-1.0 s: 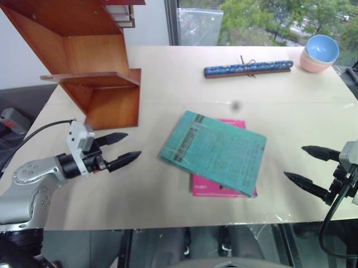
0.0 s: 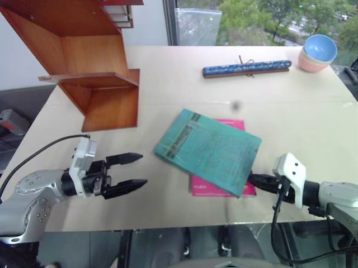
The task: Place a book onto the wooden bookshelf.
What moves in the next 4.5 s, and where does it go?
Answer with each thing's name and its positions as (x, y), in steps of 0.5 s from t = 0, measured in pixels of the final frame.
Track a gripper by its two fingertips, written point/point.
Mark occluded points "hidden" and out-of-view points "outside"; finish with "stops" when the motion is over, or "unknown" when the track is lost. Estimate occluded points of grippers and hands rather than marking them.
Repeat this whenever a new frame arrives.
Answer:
teal book: (210, 149) (202, 144) (201, 143) (206, 117) (216, 72) (225, 27) (161, 29) (77, 64) (80, 64) (84, 65)
left gripper: (143, 156)/(148, 180) (149, 163)/(157, 173) (166, 161)/(171, 159) (177, 130)/(182, 125) (182, 83)/(189, 82) (186, 35)/(196, 40) (128, 28)/(132, 38) (58, 46)/(56, 63) (100, 66)/(103, 84) (151, 93)/(162, 110)
right gripper: (246, 176)/(243, 176) (257, 172)/(252, 182) (252, 160)/(246, 184) (248, 150)/(242, 177) (248, 140)/(241, 166) (248, 130)/(240, 154) (242, 111)/(233, 135) (234, 87)/(223, 112) (239, 86)/(227, 109) (243, 102)/(232, 122)

